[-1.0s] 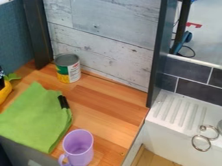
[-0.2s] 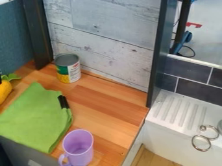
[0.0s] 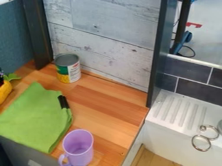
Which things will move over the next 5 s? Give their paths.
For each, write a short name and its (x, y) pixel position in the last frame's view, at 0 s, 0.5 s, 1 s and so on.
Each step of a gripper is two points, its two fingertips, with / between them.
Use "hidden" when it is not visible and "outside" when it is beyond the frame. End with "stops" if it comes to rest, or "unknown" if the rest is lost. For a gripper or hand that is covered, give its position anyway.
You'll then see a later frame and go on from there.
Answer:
orange plush carrot: (3, 89) (3, 89) (3, 89) (3, 81) (2, 73) (25, 61) (75, 63) (128, 87) (123, 102) (116, 108) (115, 113)
black robot gripper: (0, 78)/(1, 86) (0, 86)/(0, 95) (0, 100)/(4, 110) outside outside outside (55, 79)/(67, 84) (108, 100)/(120, 105) (106, 112)/(117, 119) (98, 120)/(109, 126) (95, 125)/(109, 133)

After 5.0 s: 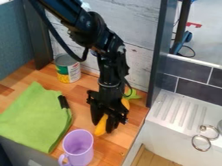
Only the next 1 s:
black robot gripper: (95, 125)/(109, 133) (83, 100)/(104, 110) (68, 84)/(89, 94)

